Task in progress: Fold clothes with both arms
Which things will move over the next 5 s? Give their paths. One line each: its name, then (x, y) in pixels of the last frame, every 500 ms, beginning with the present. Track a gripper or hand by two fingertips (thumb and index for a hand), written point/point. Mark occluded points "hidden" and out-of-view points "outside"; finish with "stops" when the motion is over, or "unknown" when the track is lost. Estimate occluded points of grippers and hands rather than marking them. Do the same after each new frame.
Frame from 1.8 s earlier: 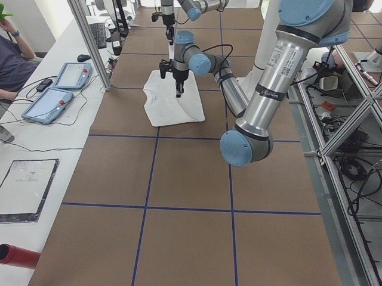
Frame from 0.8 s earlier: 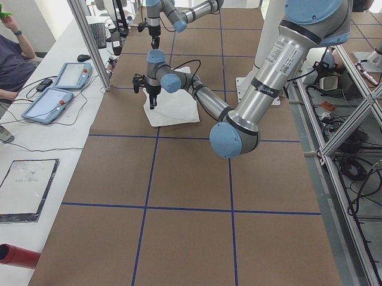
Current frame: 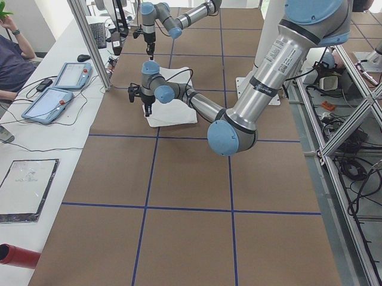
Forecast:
white shirt: (170, 98) (170, 98) (170, 98) (170, 98) (170, 98) (170, 98) (170, 98) (170, 98) (172, 95) (182, 88) (197, 80)
green-handled reacher tool: (4, 15) (8, 18) (12, 21) (12, 22) (8, 20) (14, 21) (15, 21) (17, 23) (16, 22) (15, 21) (14, 19)
human hand: (2, 20)/(5, 16) (4, 20)/(8, 17) (6, 20)/(11, 18) (6, 20)/(12, 20) (5, 21)/(11, 20) (10, 16)/(16, 14) (10, 17)/(15, 10) (12, 19)/(19, 17) (13, 20)/(18, 18) (12, 20)/(16, 18) (10, 20)/(15, 16)
robot's left gripper: (148, 116)/(148, 116) (148, 114)/(148, 114) (149, 119)/(148, 110) (149, 117)/(148, 105) (150, 113)/(149, 101) (151, 111)/(150, 98) stops
robot's right gripper: (153, 60)/(153, 60) (154, 63)/(154, 62) (154, 64)/(156, 61) (161, 62)/(163, 57) (179, 65)/(180, 59) (186, 70)/(187, 64) (188, 73)/(189, 67) (189, 72)/(189, 70) (187, 67)/(187, 66) (195, 56)/(195, 56) (215, 50)/(215, 50)

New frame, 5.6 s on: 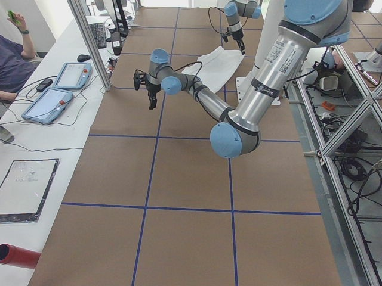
white shirt: (213, 70) (215, 72) (215, 72) (215, 72) (215, 72) (215, 72) (215, 72) (213, 73) (205, 76) (196, 79) (184, 85)
green-handled reacher tool: (13, 17) (14, 23) (13, 24) (13, 24) (11, 24) (9, 24) (8, 24) stops
robot's left gripper: (151, 109)/(150, 97) (154, 107)/(153, 95) (176, 101)/(174, 89) (205, 95)/(201, 84) (216, 100)/(211, 89) (214, 100)/(210, 90) (211, 100)/(208, 92) (209, 96)/(208, 95) (196, 94)/(196, 94) (175, 98)/(174, 98) (152, 99)/(152, 99)
robot's right gripper: (244, 55)/(243, 54) (250, 58)/(248, 55) (226, 54)/(225, 50) (208, 44)/(208, 42) (204, 44)/(205, 41) (203, 45)/(204, 42) stops

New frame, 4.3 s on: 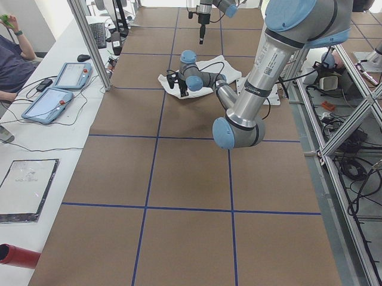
white shirt: (200, 77) (188, 83) (179, 87) (176, 88) (173, 89) stops
green-handled reacher tool: (7, 24) (6, 25) (6, 25) (6, 25) (7, 25) (6, 25) (6, 25) (7, 25) (8, 25) (11, 25) (15, 25)
robot's left gripper: (183, 97)/(182, 96) (159, 99)/(159, 99) (144, 98)/(144, 98) (138, 98)/(138, 97) (131, 99)/(131, 93) (129, 103)/(131, 90) (147, 97)/(147, 84) (160, 92)/(160, 79) (162, 92)/(163, 79) stops
robot's right gripper: (201, 45)/(202, 42) (201, 45)/(202, 43) (201, 45)/(201, 43) (201, 46)/(201, 43) (198, 47)/(199, 44) (192, 53)/(193, 49) (190, 64)/(190, 57) (189, 73)/(188, 65) (197, 78)/(195, 70) (198, 80)/(197, 71) (199, 80)/(197, 71)

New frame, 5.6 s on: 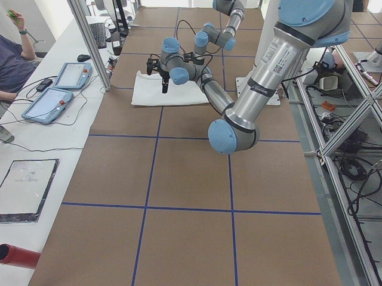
green-handled reacher tool: (20, 25) (22, 25) (22, 25) (22, 26) (22, 26) (19, 25) (15, 23) (13, 21) (13, 19) (13, 24) (12, 24)
robot's right gripper: (198, 79)/(196, 70) (195, 76)/(193, 67) (195, 72)/(192, 62) (195, 64)/(192, 55) (189, 69)/(186, 60) (182, 75)/(179, 66) (184, 77)/(181, 68) (182, 80)/(178, 70) (181, 80)/(178, 71) (180, 79)/(177, 69) (179, 77)/(176, 68)

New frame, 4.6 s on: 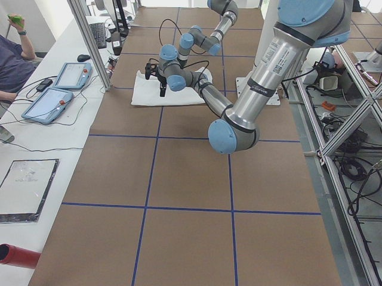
human hand: (10, 20)/(17, 17) (9, 19)/(15, 16) (8, 19)/(14, 16) (9, 18)/(15, 16) (10, 18)/(17, 16) (11, 18)/(18, 16) (11, 18)/(16, 15) (12, 19)/(17, 16) (14, 21)/(21, 19) (16, 24)/(22, 21) (16, 25)/(21, 21)
robot's left gripper: (162, 96)/(163, 84) (162, 96)/(163, 83) (162, 96)/(163, 83) (162, 95)/(163, 82) (163, 93)/(164, 80) (165, 92)/(166, 79) (168, 97)/(169, 84) (176, 97)/(177, 84) (177, 96)/(178, 83) stops
robot's right gripper: (180, 79)/(177, 69) (179, 77)/(176, 67) (178, 74)/(175, 64) (179, 64)/(176, 55) (181, 61)/(178, 53) (190, 63)/(188, 56) (196, 66)/(196, 59) (200, 68)/(204, 62) (204, 73)/(210, 67) (207, 76)/(213, 70) (207, 77)/(213, 71)

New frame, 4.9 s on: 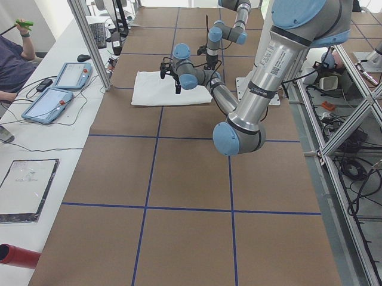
robot's left gripper: (177, 93)/(178, 80) (177, 93)/(178, 80) (177, 93)/(178, 80) (177, 93)/(178, 80) (177, 93)/(178, 80) (177, 93)/(178, 80) (177, 93)/(178, 80) (178, 93)/(178, 80) (178, 93)/(178, 80) (191, 93)/(188, 80) (210, 96)/(204, 86)
robot's right gripper: (207, 77)/(213, 71) (208, 77)/(214, 70) (208, 78)/(214, 71) (208, 78)/(214, 71) (208, 78)/(214, 71) (207, 78)/(214, 71) (208, 78)/(213, 73) (207, 77)/(210, 75) (207, 76)/(207, 76) stops

